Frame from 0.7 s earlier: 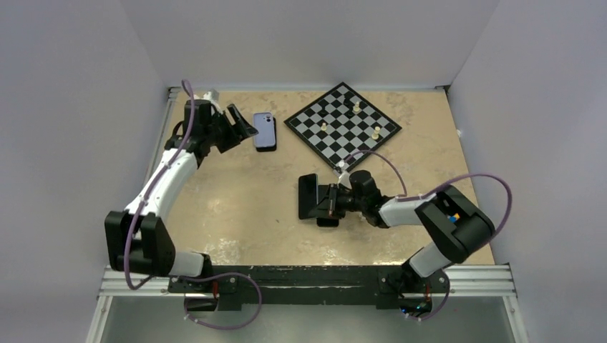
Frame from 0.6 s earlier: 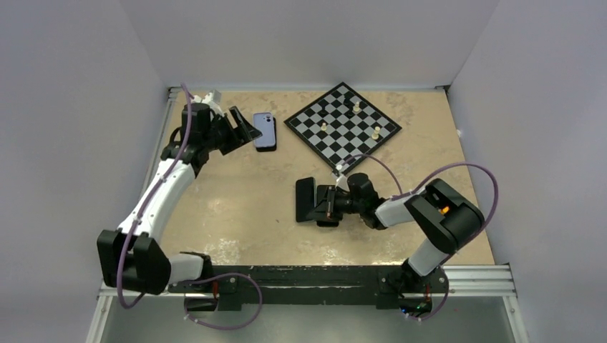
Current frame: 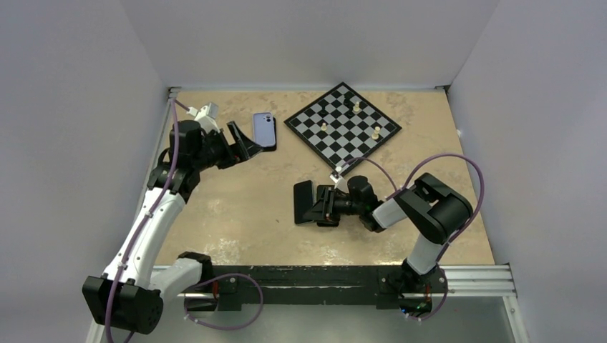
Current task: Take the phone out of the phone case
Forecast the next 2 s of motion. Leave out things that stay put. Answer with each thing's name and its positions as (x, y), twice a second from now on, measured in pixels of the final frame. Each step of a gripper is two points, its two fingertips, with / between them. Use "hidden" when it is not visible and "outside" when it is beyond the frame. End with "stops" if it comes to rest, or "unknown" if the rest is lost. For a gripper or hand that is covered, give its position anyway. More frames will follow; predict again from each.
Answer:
robot's left gripper: (242, 154)/(261, 147) (242, 155)/(261, 148) (242, 155)/(261, 148) (241, 155)/(261, 149) (218, 147)/(241, 147)
robot's right gripper: (303, 216)/(306, 218) (305, 215)/(311, 216) (302, 219)/(310, 220) (307, 212)/(318, 211) (351, 174)/(366, 172)

